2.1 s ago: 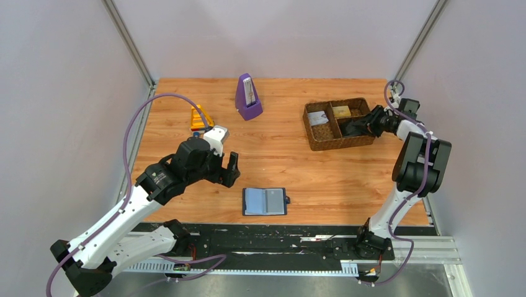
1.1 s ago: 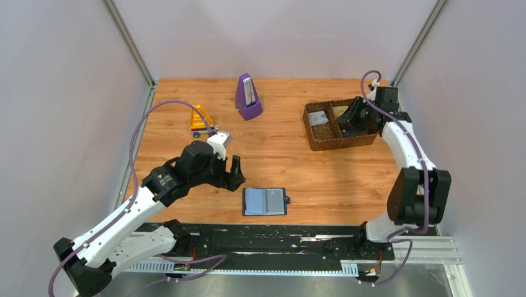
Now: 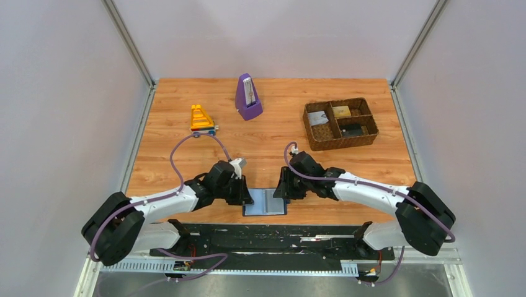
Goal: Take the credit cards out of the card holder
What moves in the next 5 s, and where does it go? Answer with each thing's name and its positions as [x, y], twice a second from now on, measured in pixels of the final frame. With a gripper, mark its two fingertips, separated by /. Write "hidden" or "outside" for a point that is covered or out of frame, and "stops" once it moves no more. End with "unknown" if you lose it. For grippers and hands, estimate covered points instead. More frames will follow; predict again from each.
robot's left gripper: [253, 202]/[253, 202] [253, 203]/[254, 203] [253, 203]/[254, 203] [253, 203]/[254, 203] [253, 204]/[253, 204] [245, 190]/[246, 190] [245, 194]/[247, 193] [242, 202]/[244, 202] [241, 206]/[243, 205] stops
robot's right gripper: [274, 196]/[282, 197] [273, 197]/[280, 198] [272, 198]/[280, 199] [265, 198]/[272, 199] [257, 197]/[264, 198] [247, 193]/[257, 193] [254, 185]/[265, 186] [268, 195]/[279, 196] stops

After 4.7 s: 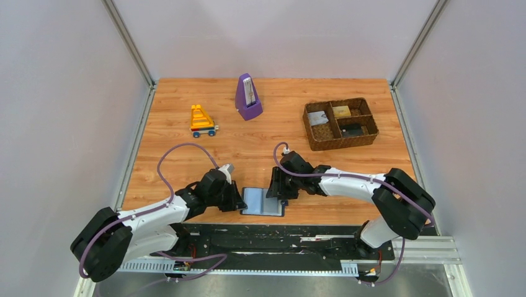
black credit card: hidden hidden hidden hidden [255, 200] [255, 200] [256, 200] [257, 199] [257, 199] [263, 195] [270, 184]
robot's left gripper: [245, 206]/[247, 206] [245, 207]/[247, 207] [246, 208]/[247, 207] [246, 206]/[248, 206] [242, 204]/[244, 203] [245, 202]/[246, 202] [246, 202]/[248, 202] [248, 202]/[249, 201] [248, 201]/[250, 201] [248, 201]/[249, 201] [246, 196]/[255, 195]
robot's right gripper: [267, 196]/[277, 198] [266, 195]/[275, 196] [261, 193]/[269, 194] [256, 196]/[263, 196] [253, 198]/[261, 198] [255, 197]/[262, 197] [259, 196]/[265, 196] [260, 198]/[266, 198] [263, 197]/[264, 197] [272, 193]/[273, 193] [281, 184]/[282, 184]

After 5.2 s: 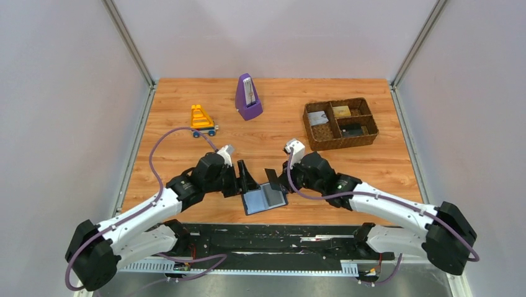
black credit card: [273, 179] [269, 180] [264, 184] [263, 186] [265, 186] [271, 186] [273, 184] [275, 184] [275, 184] [275, 186] [276, 181]
robot's left gripper: [246, 190]/[260, 187] [249, 186]/[257, 175] [252, 185]/[257, 173] [256, 183]/[256, 182] [253, 184]/[253, 184] [250, 189]/[254, 188] [256, 184]/[261, 184] [264, 185]/[267, 185] stops
robot's right gripper: [278, 180]/[278, 179] [275, 181]/[275, 181] [269, 190]/[269, 189] [266, 193]/[267, 191] [268, 191]/[272, 184] [276, 182]/[286, 178] [280, 174]/[291, 176] [280, 173]/[291, 175] [279, 175]/[288, 177] [280, 178]/[284, 179] [281, 177]/[282, 177]

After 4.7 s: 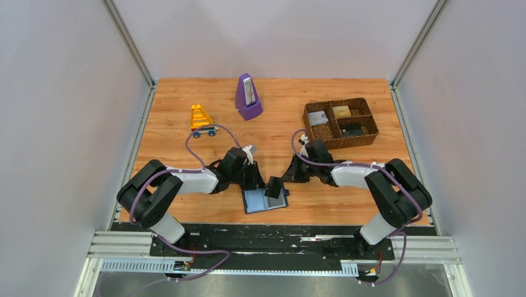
black credit card: [275, 187] [278, 176] [274, 171] [269, 176] [265, 179] [270, 175] [271, 174] [268, 175] [275, 174] [275, 171] [275, 168]
robot's left gripper: [265, 187]/[267, 187] [261, 189]/[265, 188] [256, 163]/[267, 158] [259, 172]/[265, 166] [258, 176]/[265, 166] [256, 180]/[265, 168] [261, 179]/[266, 171] [264, 175]/[264, 175] [268, 175]/[268, 175] [267, 171]/[267, 171] [267, 169]/[267, 169]
robot's right gripper: [282, 179]/[282, 179] [282, 172]/[283, 172] [276, 167]/[277, 166] [268, 178]/[268, 178] [267, 180]/[267, 179] [271, 178]/[271, 177] [267, 181]/[267, 180] [269, 184]/[274, 176] [283, 162]/[289, 158] [285, 174]/[291, 173] [286, 169]/[287, 169]

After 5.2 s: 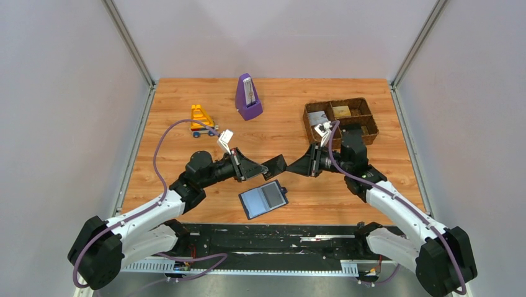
black credit card: [275, 167] [276, 167] [284, 158] [296, 145] [335, 129] [358, 121] [356, 125] [354, 126] stops
robot's left gripper: [267, 168]/[267, 168] [268, 167]/[268, 167] [268, 168]/[268, 168] [261, 173]/[270, 171] [252, 171]/[266, 171] stops
robot's right gripper: [286, 168]/[287, 168] [284, 168]/[287, 167] [286, 167]/[286, 167] [305, 150]/[306, 150] [345, 126]/[346, 126] [367, 122]/[367, 123] [366, 123]/[366, 123] [361, 125]/[362, 125] [357, 126]/[358, 126] [356, 125]/[358, 126] [355, 121]/[358, 123]

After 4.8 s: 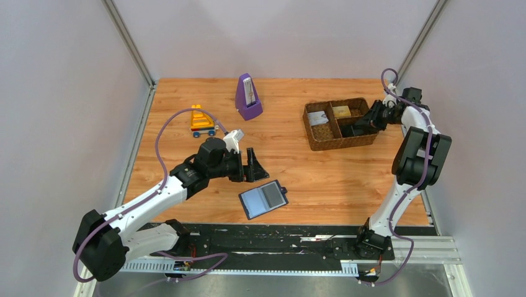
robot's right gripper: [357, 124]/[359, 125] [351, 123]/[355, 125] [353, 125]/[356, 127] [353, 126]/[356, 127] [353, 129]/[354, 129] [353, 127]/[353, 127] [355, 120]/[355, 121] [354, 123]/[356, 124] [356, 124]/[360, 125] [358, 122]/[362, 123] [349, 111]/[354, 113]

